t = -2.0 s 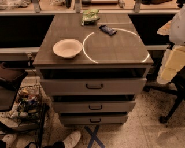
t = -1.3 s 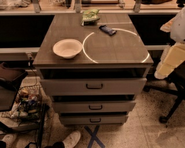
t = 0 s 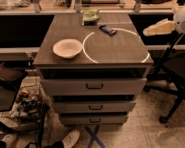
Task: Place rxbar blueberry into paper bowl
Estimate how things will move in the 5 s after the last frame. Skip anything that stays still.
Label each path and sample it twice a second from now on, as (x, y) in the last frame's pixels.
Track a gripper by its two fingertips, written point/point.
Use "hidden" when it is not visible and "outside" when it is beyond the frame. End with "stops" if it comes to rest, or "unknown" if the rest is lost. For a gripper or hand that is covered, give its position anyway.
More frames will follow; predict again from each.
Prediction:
robot gripper with yellow fingers: (145, 33)/(173, 10) (145, 29)/(174, 7) (140, 27)/(169, 5) (131, 24)/(154, 4) (120, 22)/(140, 5) (114, 24)/(133, 10) (109, 28)/(128, 17) (107, 30)/(125, 20) (105, 33)/(122, 23) (103, 35)/(120, 24) (102, 36)/(119, 25)

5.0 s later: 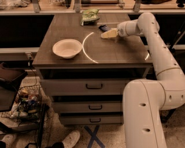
blue rxbar snack bar: (108, 30) (108, 30) (105, 32) (106, 32) (106, 32) (106, 32) (106, 32) (109, 18) (112, 5) (105, 8) (98, 11)
robot gripper with yellow fingers: (102, 36)/(119, 25) (102, 35)/(114, 26) (103, 33)/(106, 29) (104, 33)/(106, 30) (104, 33)/(106, 30) (104, 33)/(106, 30) (104, 33)/(106, 30) (107, 21)/(110, 17) (110, 8)/(113, 3) (103, 11)/(107, 6) (97, 14)/(100, 8)

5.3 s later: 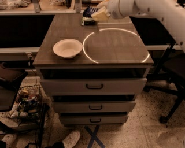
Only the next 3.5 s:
blue rxbar snack bar: (93, 13) (85, 26) (78, 36) (74, 43) (73, 44) (79, 47) (81, 50) (80, 52)
white paper bowl: (68, 49) (68, 49) (68, 49) (68, 49) (68, 49) (71, 45) (71, 46) (70, 48)
robot gripper with yellow fingers: (92, 16)/(95, 10) (84, 29)/(87, 22) (78, 40)/(80, 32) (74, 46)/(75, 38) (74, 47)/(75, 38) (74, 47)/(76, 33) (75, 52)/(77, 25) (76, 57)/(79, 20)

